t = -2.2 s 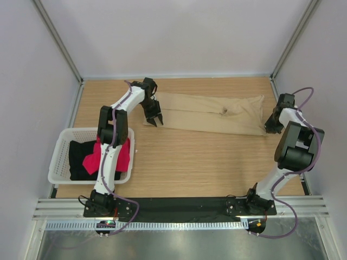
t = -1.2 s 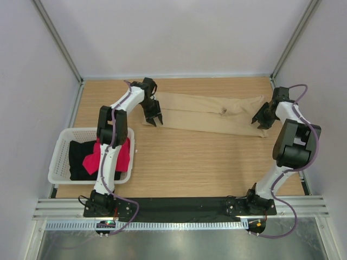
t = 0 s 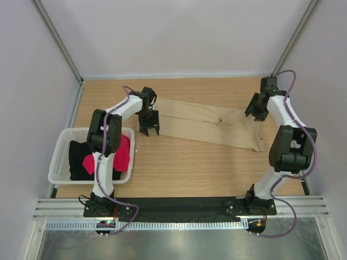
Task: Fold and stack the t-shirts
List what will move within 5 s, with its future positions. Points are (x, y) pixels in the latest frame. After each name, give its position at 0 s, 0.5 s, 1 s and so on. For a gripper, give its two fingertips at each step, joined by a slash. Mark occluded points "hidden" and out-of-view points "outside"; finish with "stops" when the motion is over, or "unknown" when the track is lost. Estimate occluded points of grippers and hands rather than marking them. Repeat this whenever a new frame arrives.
beige t-shirt: (205, 124) (205, 124) (205, 124) (205, 124) (205, 124) (205, 124) (205, 124) (205, 124) (209, 120) (215, 113) (218, 116)
robot's left gripper: (149, 136)/(158, 134) (154, 141)/(163, 139) (155, 140)/(164, 139) (155, 140)/(164, 139) (156, 139)/(164, 138) (156, 139)/(164, 138) (154, 134)/(163, 132) (151, 130)/(160, 129) (146, 131)/(155, 129) (142, 127)/(152, 125) (130, 133)/(141, 129)
robot's right gripper: (248, 117)/(255, 120) (240, 107)/(245, 109) (240, 109)/(244, 110) (243, 110)/(243, 110) (252, 101)/(252, 101) (249, 107)/(249, 107) (244, 122)/(251, 125) (242, 136)/(252, 145) (253, 126)/(263, 133) (235, 107)/(248, 110) (169, 128)/(180, 126)

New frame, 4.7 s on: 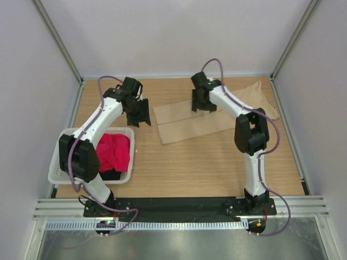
beige t-shirt: (215, 113) (220, 119) (224, 125) (224, 130) (224, 130) (213, 135) (192, 143) stops
robot's left gripper: (140, 126)/(150, 124) (129, 133)/(139, 130) (130, 133)/(140, 130) (135, 133)/(145, 129) (135, 136)/(144, 133) (133, 136)/(143, 133) (132, 139)/(143, 136) (145, 164)/(156, 163) (156, 179)/(166, 178) (158, 180)/(168, 179) (163, 182)/(171, 181)
robot's right gripper: (197, 112)/(210, 112) (167, 135)/(177, 132) (197, 164)/(209, 160) (235, 110)/(248, 116) (237, 98)/(248, 103) (215, 99)/(226, 102) (178, 110)/(189, 109) (196, 111)/(209, 111) (214, 173)/(224, 175) (214, 181)/(223, 184) (214, 187)/(221, 190)

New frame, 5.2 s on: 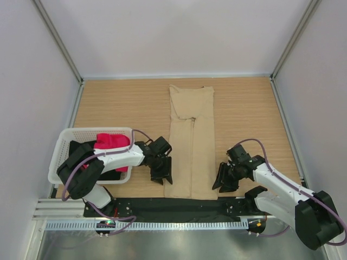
beige t-shirt: (191, 144) (191, 144) (191, 144) (192, 129) (191, 118) (191, 118) (191, 120) (191, 136) (193, 133) (192, 124) (192, 121)
robot's left gripper: (164, 184)/(172, 183) (166, 187)/(171, 186) (169, 187)/(169, 187) (177, 159)/(177, 159) (172, 119)/(172, 119) (173, 120)/(173, 120) (166, 136)/(166, 136) (164, 176)/(164, 176) (171, 171)/(171, 171) (171, 138)/(171, 138) (170, 130)/(170, 130)
robot's right gripper: (213, 188)/(219, 191) (212, 189)/(218, 192) (215, 190)/(215, 190) (212, 160)/(212, 160) (212, 122)/(212, 122) (210, 118)/(210, 118) (213, 134)/(213, 134) (219, 177)/(219, 177) (220, 176)/(220, 176) (216, 135)/(216, 135) (214, 128)/(214, 128)

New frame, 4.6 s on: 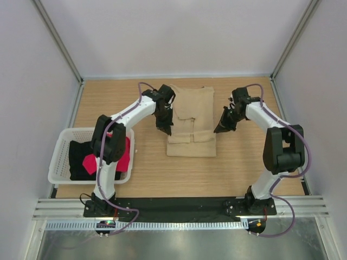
robot's left gripper: (171, 134)/(171, 134) (171, 127)/(171, 127) (172, 128)/(172, 128) (158, 120)/(168, 119) (159, 141)/(167, 139) (174, 139)/(178, 137) (174, 142)/(178, 140) (175, 142)/(177, 141) (174, 141)/(177, 140) (175, 130)/(179, 129) (161, 128)/(163, 127)
robot's right gripper: (215, 132)/(215, 132) (215, 126)/(215, 126) (214, 125)/(214, 125) (212, 117)/(218, 120) (191, 134)/(198, 135) (194, 133)/(200, 134) (190, 134)/(196, 134) (190, 131)/(196, 131) (189, 96)/(195, 97) (198, 115)/(203, 115) (190, 124)/(191, 124)

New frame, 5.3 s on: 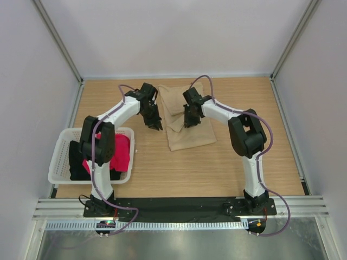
beige t-shirt: (188, 116) (186, 114) (183, 112) stops
robot's left gripper: (160, 129)/(162, 129) (157, 136)/(159, 135) (159, 136)/(161, 135) (161, 136)/(163, 135) (162, 138)/(165, 137) (168, 129)/(171, 128) (181, 111)/(181, 111) (182, 109)/(182, 108) (180, 106)/(180, 106) (172, 107)/(172, 106) (163, 109)/(168, 105)
robot's right gripper: (186, 127)/(187, 127) (175, 114)/(177, 114) (171, 94)/(173, 95) (174, 109)/(175, 110) (179, 104)/(179, 104) (180, 95)/(182, 96) (189, 102)/(189, 102) (186, 107)/(186, 107) (188, 104)/(188, 104) (190, 106)/(190, 106) (198, 104)/(199, 106)

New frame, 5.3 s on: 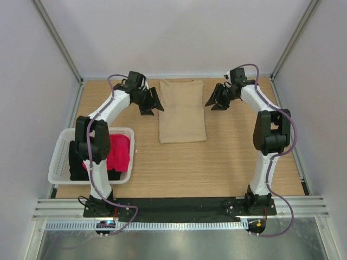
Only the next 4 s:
robot's left gripper: (155, 114)/(164, 110) (152, 146)/(164, 141) (155, 149)/(164, 141) (158, 146)/(166, 137) (161, 144)/(165, 139) (162, 142)/(165, 138) (163, 141)/(165, 139) (164, 140)/(165, 140) (167, 150)/(167, 150)
robot's right gripper: (206, 106)/(211, 110) (205, 139)/(212, 144) (206, 138)/(211, 144) (205, 135)/(208, 140) (203, 137)/(207, 142) (202, 137)/(206, 143) (201, 136)/(205, 141) (203, 139)/(203, 139) (210, 151)/(210, 151)

